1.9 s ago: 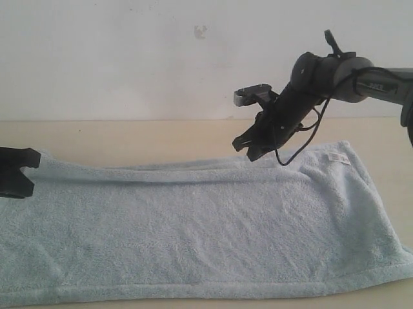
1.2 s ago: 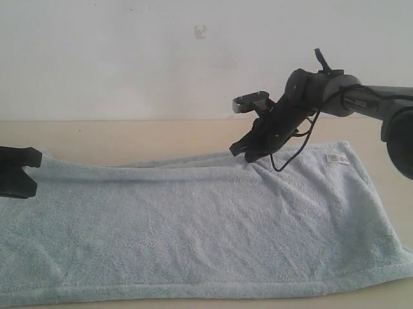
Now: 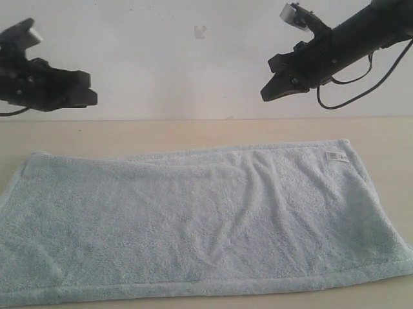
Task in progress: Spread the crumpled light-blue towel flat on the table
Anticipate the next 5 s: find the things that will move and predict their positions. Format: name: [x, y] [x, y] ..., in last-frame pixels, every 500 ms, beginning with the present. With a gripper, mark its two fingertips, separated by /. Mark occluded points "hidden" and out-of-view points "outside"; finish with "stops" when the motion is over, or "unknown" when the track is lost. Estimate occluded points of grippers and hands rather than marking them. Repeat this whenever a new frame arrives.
robot's left gripper: [89, 102]/[99, 100] [140, 133]/[142, 133] [141, 154]/[142, 155] [138, 160]/[139, 160] [135, 140]/[138, 140] [69, 112]/[78, 115] [24, 141]/[32, 143] [33, 157]/[41, 159] [2, 169]/[11, 171] [1, 221]/[4, 221] outside
robot's right gripper: [261, 96]/[261, 96] [258, 96]/[258, 96] [257, 101]/[257, 101] [256, 100]/[256, 100] [253, 98]/[254, 98] [253, 98]/[253, 98] [250, 99]/[250, 99] [244, 101]/[244, 101] [270, 124]/[270, 124] [280, 171]/[280, 171] [283, 143]/[283, 143]

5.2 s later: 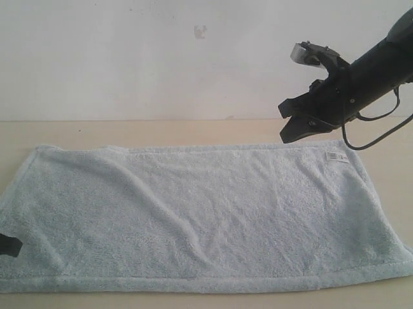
light-blue towel: [194, 217] [168, 228] [168, 228] [168, 228] [168, 228] [168, 228] [168, 228] [198, 230] [228, 233] stops
robot's right gripper: [282, 138]/[282, 138] [281, 138]/[282, 138] [321, 155]/[321, 155] [342, 175]/[342, 175] [359, 196]/[359, 195] [363, 217]/[364, 217] [361, 218]/[361, 218] [411, 227]/[411, 227] outside [403, 150]/[403, 150] [390, 162]/[390, 162]

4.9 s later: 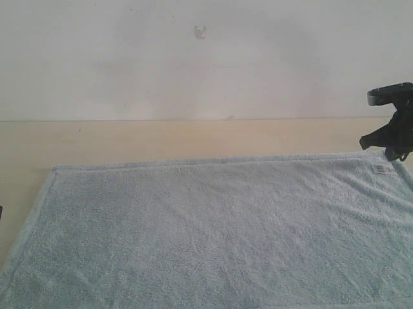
light-blue towel: [228, 233] [235, 233] [242, 232] stops
robot's right gripper: [391, 159]/[391, 159] [390, 167]/[390, 167] [409, 169]/[410, 169] [406, 95]/[406, 95] outside outside outside outside outside outside outside

